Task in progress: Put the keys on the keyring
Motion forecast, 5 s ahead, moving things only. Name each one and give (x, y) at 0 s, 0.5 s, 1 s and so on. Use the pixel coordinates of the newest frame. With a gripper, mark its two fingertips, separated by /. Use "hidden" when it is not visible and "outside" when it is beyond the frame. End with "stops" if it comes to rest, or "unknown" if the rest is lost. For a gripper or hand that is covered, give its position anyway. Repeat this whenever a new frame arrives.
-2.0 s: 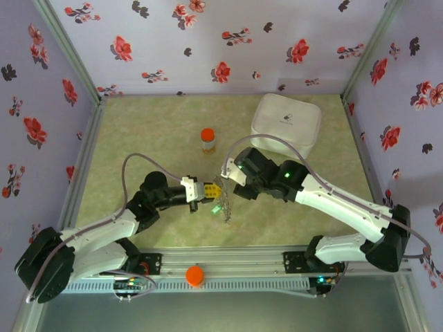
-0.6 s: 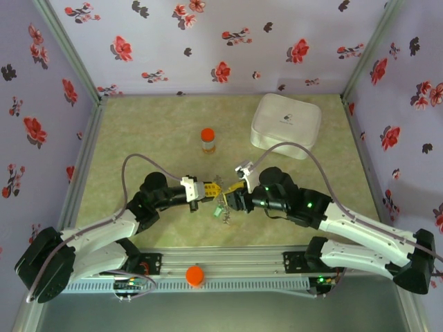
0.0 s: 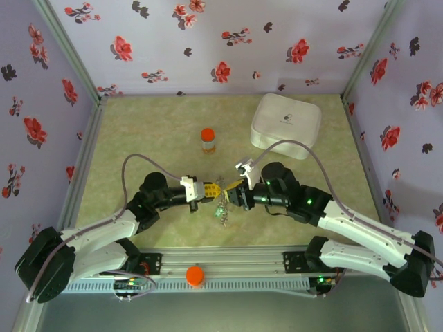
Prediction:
key with green tag: (219, 212) (219, 212) (218, 211) (217, 210) (215, 209) (223, 209) (233, 208) (232, 209) (224, 213) (221, 212) (222, 210)

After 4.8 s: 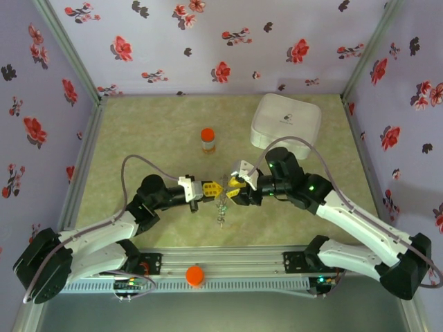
key with green tag: (221, 208) (222, 212) (225, 212) (228, 211) (230, 210) (230, 211) (230, 211) (229, 211) (229, 212) (227, 212) (219, 212)
key with yellow tag: (221, 223) (234, 223) (227, 223) (222, 223) (221, 229) (229, 228) (226, 225) (224, 226) (226, 227) (228, 227) (223, 227)
robot's right gripper: (228, 194)/(230, 185) (227, 191)/(228, 185) (226, 190)/(226, 190) (234, 187)/(234, 187) (230, 195)/(230, 194) (227, 196)/(227, 196) (231, 193)/(232, 186) (230, 197)/(231, 190) (229, 194)/(229, 193) (228, 196)/(229, 191) (227, 195)/(228, 188)

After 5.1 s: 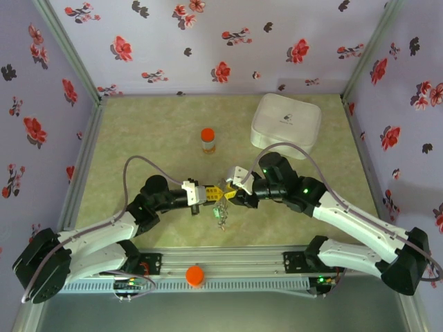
key with green tag: (217, 212) (223, 214) (226, 220) (221, 218) (224, 214) (224, 214) stops
key with yellow tag: (222, 227) (226, 228) (232, 230) (228, 230) (228, 226) (227, 227) (226, 228) stops
robot's right gripper: (226, 195)/(227, 189) (226, 194)/(226, 194) (229, 196)/(229, 196) (228, 197)/(228, 197) (236, 201)/(238, 190) (232, 198)/(232, 192) (230, 195)/(230, 194) (231, 197)/(232, 190) (234, 201)/(240, 192) (231, 200)/(238, 192) (231, 199)/(239, 201)

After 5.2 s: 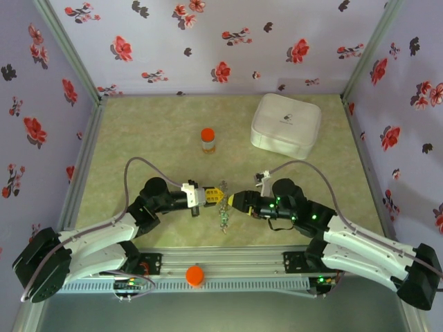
key with green tag: (225, 218) (220, 209) (220, 207) (221, 206) (225, 211) (227, 215) (228, 217) (221, 213) (219, 210) (218, 207) (220, 211)
key with yellow tag: (224, 230) (226, 224) (223, 222) (220, 222) (221, 222) (224, 226) (223, 227) (218, 226) (229, 227) (233, 222) (232, 222)
key with pale blue tag: (227, 201) (226, 198) (225, 198) (225, 199) (225, 200) (226, 200) (226, 198) (225, 196) (225, 195) (228, 193) (232, 190)
robot's right gripper: (229, 201)/(236, 205) (226, 199)/(229, 202) (231, 199)/(232, 200) (228, 199)/(232, 199) (226, 198)/(231, 195) (228, 201)/(233, 195) (226, 200)/(230, 194) (225, 194)/(227, 191) (224, 196)/(227, 191) (229, 191)/(229, 191) (235, 192)/(235, 192)

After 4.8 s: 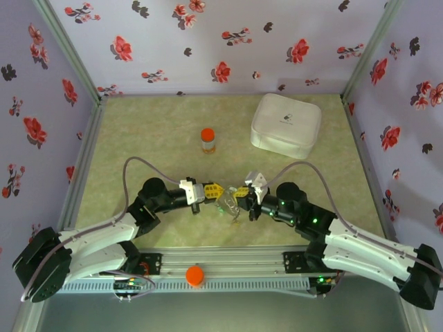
large metal keyring disc: (228, 201) (225, 201) (223, 199) (224, 200) (222, 199) (223, 199) (225, 200) (228, 195) (216, 189) (193, 177) (216, 180)
key with green tag: (221, 211) (219, 211) (223, 210) (220, 210) (221, 211) (222, 212) (222, 213) (227, 212) (213, 206) (185, 193) (201, 175)
key with yellow tag: (235, 219) (229, 227) (224, 223) (228, 225) (219, 223) (222, 222) (229, 222) (239, 219) (228, 209) (195, 200) (218, 197)
robot's left gripper: (224, 190)/(224, 191) (224, 190)/(224, 191) (224, 189)/(224, 190) (224, 190)/(224, 190) (224, 190)/(224, 190) (224, 190)/(224, 190) (224, 190)/(224, 191) (222, 180)/(225, 197) (180, 138)/(204, 158) (110, 134)/(140, 127) (122, 138)/(150, 132)
robot's right gripper: (234, 193)/(234, 192) (233, 191)/(233, 191) (234, 190)/(234, 190) (229, 201)/(235, 192) (225, 200)/(231, 189) (221, 196)/(224, 191) (229, 192)/(230, 191) (234, 185)/(234, 184) (223, 176)/(223, 175) (190, 167)/(191, 166) (236, 176)/(237, 175)

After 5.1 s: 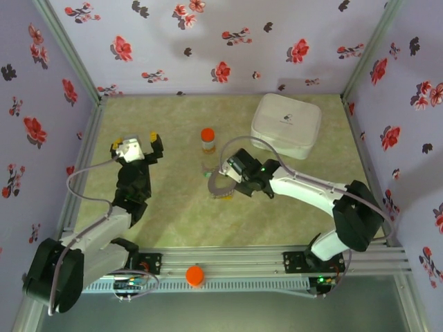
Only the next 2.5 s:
large metal keyring disc: (223, 182) (244, 185) stops
key with green tag: (206, 172) (223, 174) stops
robot's left gripper: (123, 138)/(151, 132) (127, 141)/(155, 136) (126, 143)/(153, 137) (115, 148)/(142, 143) (114, 155)/(139, 151) (116, 163)/(141, 159)
robot's right gripper: (244, 180)/(245, 179) (271, 190)/(272, 184) (285, 165)/(298, 155) (308, 166)/(324, 169) (310, 151)/(326, 156) (308, 151)/(326, 157)

